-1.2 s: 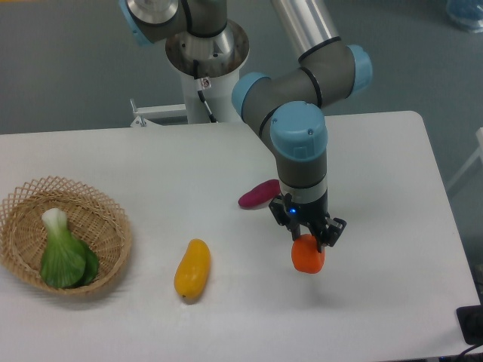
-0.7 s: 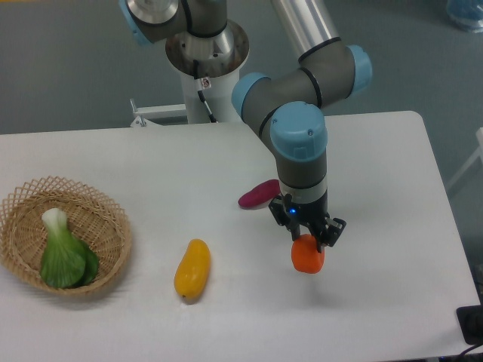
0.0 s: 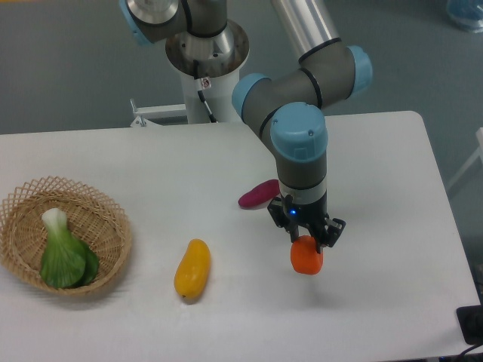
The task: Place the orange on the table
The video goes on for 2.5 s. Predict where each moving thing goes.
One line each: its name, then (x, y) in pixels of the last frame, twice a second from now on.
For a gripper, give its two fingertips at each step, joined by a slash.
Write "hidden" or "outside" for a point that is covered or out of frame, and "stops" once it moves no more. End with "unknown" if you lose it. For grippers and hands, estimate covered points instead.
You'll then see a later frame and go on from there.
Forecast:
orange: (306, 255) (300, 249) (290, 243) (275, 234) (271, 230) (272, 231)
gripper: (319, 249)/(297, 240) (314, 246)/(292, 237) (308, 236)/(287, 228) (284, 231)/(264, 220) (287, 230)/(253, 212) (295, 232)/(259, 215)

